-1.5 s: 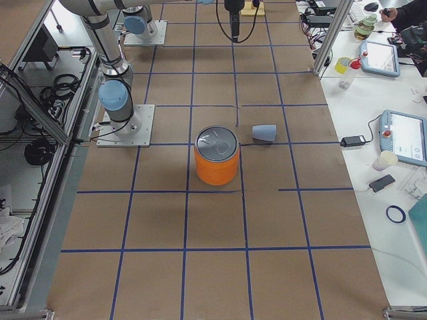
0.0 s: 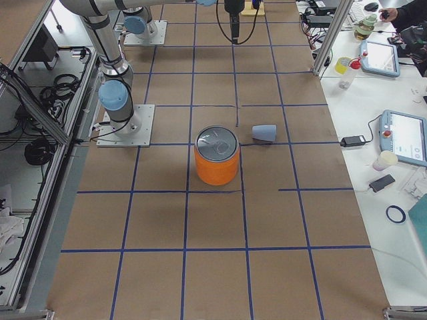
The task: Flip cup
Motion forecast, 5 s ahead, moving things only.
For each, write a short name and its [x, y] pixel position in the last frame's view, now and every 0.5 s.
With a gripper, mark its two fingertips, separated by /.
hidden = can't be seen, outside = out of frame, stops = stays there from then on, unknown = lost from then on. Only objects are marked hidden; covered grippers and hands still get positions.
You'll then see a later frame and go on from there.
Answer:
light blue cup: [264, 133] [264, 133] [264, 133] [264, 133] [264, 133] [264, 133] [265, 112] [262, 91] [251, 70] [244, 56] [242, 58]
robot's right gripper: [234, 31]/[235, 44] [245, 40]/[246, 53] [261, 77]/[261, 91] [261, 112]/[261, 126] [258, 125]/[258, 138] [260, 128]/[260, 140] [261, 117]/[262, 128] [256, 84]/[261, 94] [244, 59]/[253, 65] [238, 56]/[250, 58] [236, 61]/[248, 60]

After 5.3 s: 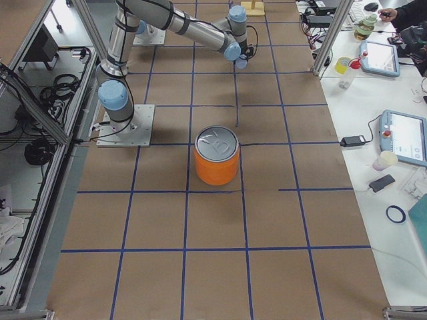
robot's left gripper: outside outside outside outside outside outside [231, 5]/[233, 5] [234, 26]/[237, 23] [236, 36]/[240, 33] [236, 44]/[240, 40] [238, 53]/[241, 48]
robot's right gripper: [235, 64]/[247, 62] [233, 64]/[245, 62] [233, 64]/[246, 62] [231, 56]/[246, 54] [226, 41]/[243, 41] [224, 37]/[240, 41] [230, 32]/[240, 40] [237, 29]/[243, 40] [235, 30]/[236, 42] stops

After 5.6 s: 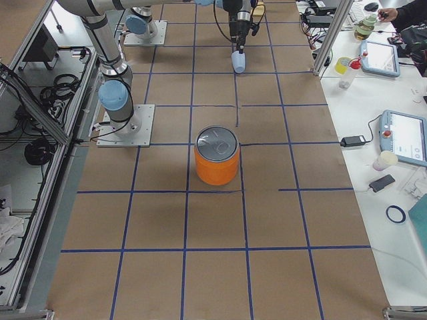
light blue cup: [238, 61] [240, 61] [244, 50] [248, 38] [253, 28] [257, 22] [257, 23] [256, 25] stops
robot's left gripper: [238, 58]/[241, 54] [241, 57]/[242, 56] [246, 47]/[246, 47] [251, 35]/[251, 35] [254, 25]/[254, 26] [257, 23]/[257, 23] [255, 25]/[255, 26] [255, 27]/[255, 28] [257, 17]/[255, 24] outside/[244, 5] outside

